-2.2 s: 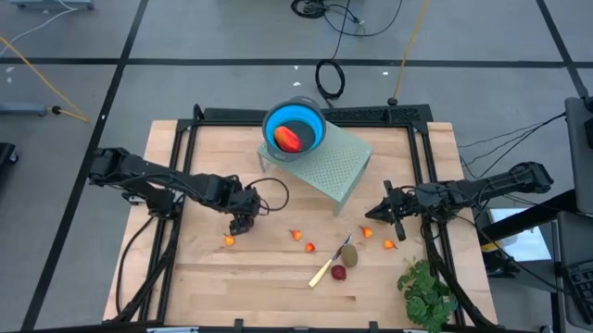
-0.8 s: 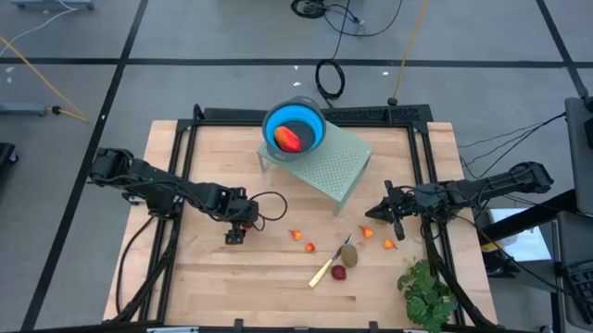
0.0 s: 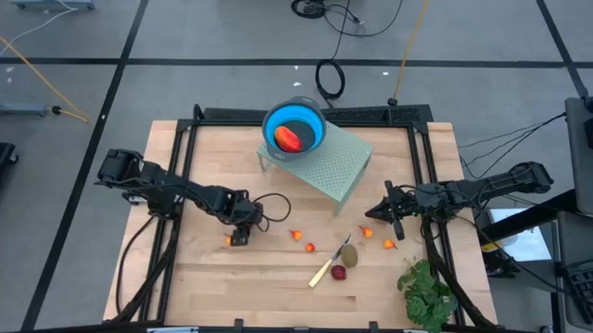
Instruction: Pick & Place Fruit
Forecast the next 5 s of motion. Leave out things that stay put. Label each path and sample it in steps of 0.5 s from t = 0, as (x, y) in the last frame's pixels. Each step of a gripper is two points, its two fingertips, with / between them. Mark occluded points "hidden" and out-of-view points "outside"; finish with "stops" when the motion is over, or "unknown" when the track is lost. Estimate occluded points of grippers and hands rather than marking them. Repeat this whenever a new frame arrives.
dark red plum: hidden hidden hidden (277, 217) (289, 200) (300, 183) (308, 170) (312, 167) (313, 163) (312, 149) (312, 134)
robot's left gripper: (250, 217)/(249, 232) (252, 219)/(252, 229) (261, 219)/(262, 228) (280, 212)/(282, 222) (293, 191)/(298, 201) (303, 179)/(309, 187) (310, 168)/(317, 169) (317, 168)/(323, 165) (317, 166)/(323, 164) (312, 138)/(318, 140) (313, 114)/(319, 122)
robot's right gripper: (365, 215)/(365, 215) (365, 215)/(365, 215) (367, 214)/(367, 214) (373, 209)/(373, 209) (379, 207)/(379, 207) stops

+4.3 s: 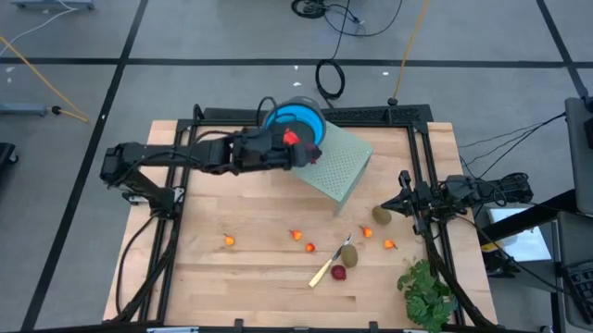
dark red plum: (311, 155) (312, 140) (313, 125) (313, 119) (306, 119) (301, 109) (302, 106) (302, 115) (299, 126) stops
robot's left gripper: (314, 150)/(321, 150) (310, 122)/(317, 127) (315, 107)/(321, 119) (317, 110)/(323, 122) (308, 111)/(315, 122) (296, 94)/(304, 104) (300, 95)/(308, 104) (302, 109)/(309, 117) (297, 122)/(303, 131) stops

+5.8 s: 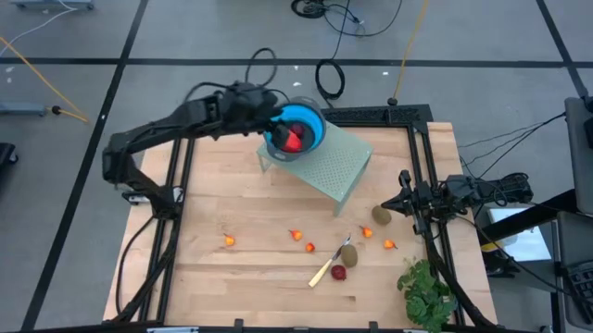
robot's left gripper: (283, 110)/(293, 121) (264, 115)/(272, 125) (258, 118)/(265, 130) (261, 134)/(269, 147) (268, 164)/(271, 172) (254, 178)/(255, 180) (238, 181)/(238, 181) (238, 192)/(238, 192) (234, 197)/(234, 197) (235, 199)/(235, 200) (236, 194)/(236, 194)
robot's right gripper: (382, 206)/(382, 206) (382, 206)/(382, 205) (382, 206)/(382, 205) (382, 206)/(382, 206) (382, 206)/(382, 206) (381, 204)/(381, 204) (375, 197)/(375, 197) (372, 197)/(372, 197) (374, 204)/(374, 204) (377, 211)/(377, 211) (390, 220)/(390, 220)

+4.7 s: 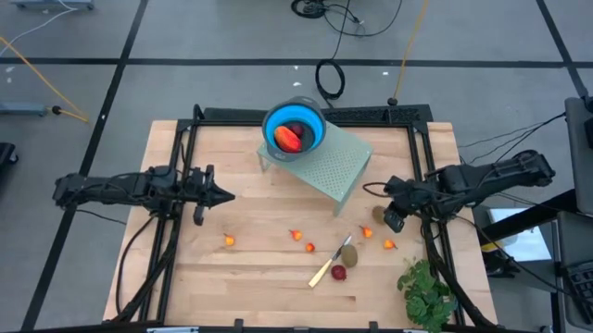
robot's right gripper: (385, 213)/(385, 213) (390, 219)/(390, 218) (390, 213)/(396, 208) (389, 212)/(400, 205) (389, 214)/(400, 207) (386, 214)/(397, 205) (381, 211)/(396, 198) (379, 212)/(395, 197) (378, 210)/(394, 194) (384, 214)/(400, 199) (380, 218)/(395, 203)

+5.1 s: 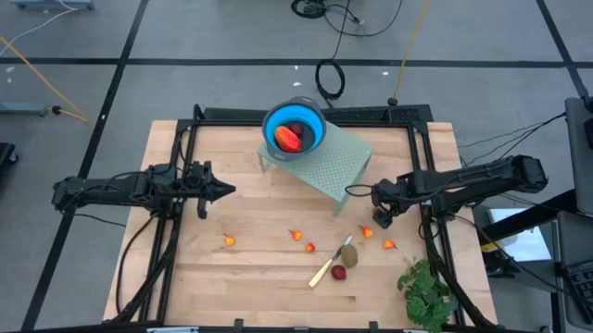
brown kiwi: (382, 215) hidden hidden hidden hidden hidden hidden (362, 202) (358, 188) (360, 181) (358, 177)
robot's right gripper: (381, 218)/(396, 203) (379, 222)/(393, 208) (378, 222)/(392, 208) (377, 222)/(392, 209) (377, 222)/(392, 209) (380, 218)/(390, 211) (372, 219)/(381, 214) (355, 210)/(358, 206) (353, 195)/(350, 192) (354, 191)/(350, 187) (349, 184)/(349, 174)

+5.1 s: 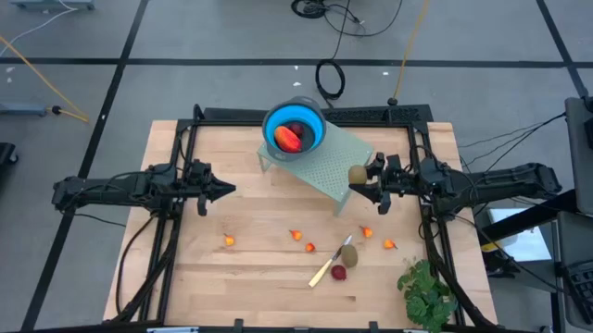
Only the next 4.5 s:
brown kiwi: (358, 176) (356, 169) (355, 170) (354, 171) (348, 176) (339, 181) stops
robot's left gripper: (236, 188)/(236, 189) (236, 188)/(236, 189) (236, 187)/(236, 188) (236, 186)/(236, 186) (237, 176)/(237, 176) (248, 173)/(247, 175) (264, 175)/(262, 179) (287, 174)/(288, 182) (311, 174)/(314, 183) (327, 174)/(332, 184)
robot's right gripper: (349, 183)/(349, 172) (346, 175)/(350, 159) (345, 173)/(350, 157) (344, 175)/(349, 159) (338, 180)/(342, 165) (331, 186)/(334, 172) stops

